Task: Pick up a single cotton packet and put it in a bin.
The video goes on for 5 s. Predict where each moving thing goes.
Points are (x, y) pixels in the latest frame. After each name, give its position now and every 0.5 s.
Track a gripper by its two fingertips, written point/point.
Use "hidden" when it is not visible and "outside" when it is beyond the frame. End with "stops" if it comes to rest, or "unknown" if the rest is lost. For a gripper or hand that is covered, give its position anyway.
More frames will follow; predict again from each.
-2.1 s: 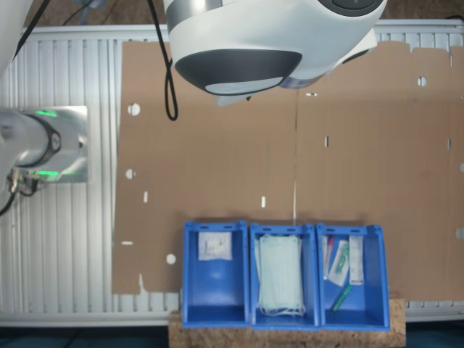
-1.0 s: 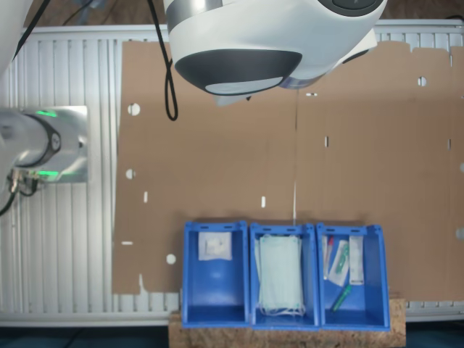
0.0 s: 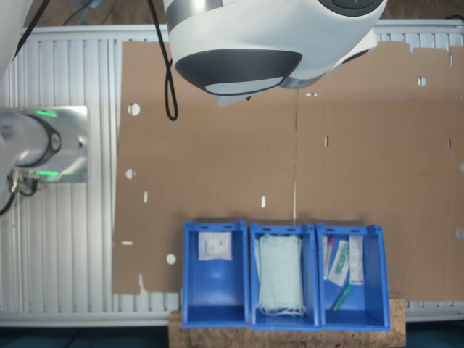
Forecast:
robot gripper: (248, 100)/(281, 82) (248, 100)/(281, 82) (248, 100)/(281, 82) (257, 92)/(291, 73) (268, 81)/(303, 61) (280, 60)/(318, 38) (278, 40)/(314, 17) (280, 28)/(314, 5) (286, 29)/(319, 10) (291, 40)/(324, 26) (288, 35)/(323, 27)

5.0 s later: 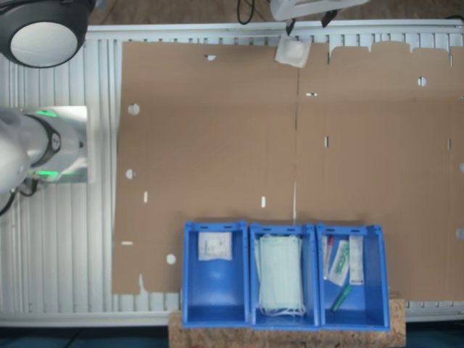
robot gripper: (288, 35)/(323, 27) (285, 46)/(318, 44) (281, 50)/(314, 50) (278, 44)/(311, 46) (277, 46)/(309, 48) (275, 48)/(307, 50) (274, 49)/(305, 52) stops

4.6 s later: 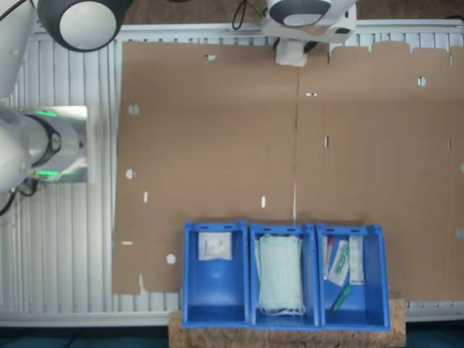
white cotton packet: (291, 51) (289, 51) (288, 51) (288, 51) (289, 50) (295, 45) (286, 68) (265, 110) (245, 152) hidden hidden
robot gripper: (274, 49)/(305, 52) (277, 50)/(302, 51) (283, 50)/(297, 50) (287, 50)/(295, 49) (288, 49)/(296, 48) (294, 43)/(302, 43) (284, 65)/(292, 64) (263, 107)/(271, 106) (242, 149)/(250, 148) (227, 192)/(235, 192) (217, 236)/(225, 236)

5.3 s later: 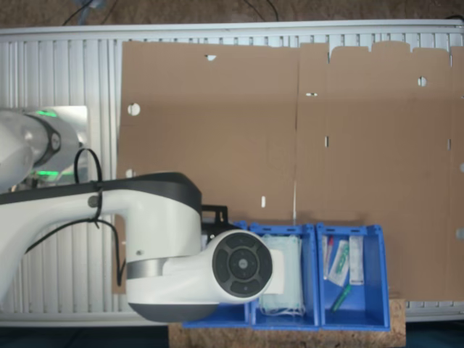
robot gripper: (210, 262)/(218, 262) (214, 263)/(222, 263) (217, 261)/(225, 261) (217, 264)/(225, 264) (216, 267)/(224, 266) (216, 270)/(224, 269) (216, 270)/(224, 269) (210, 271)/(230, 268) (204, 272)/(237, 267) stops

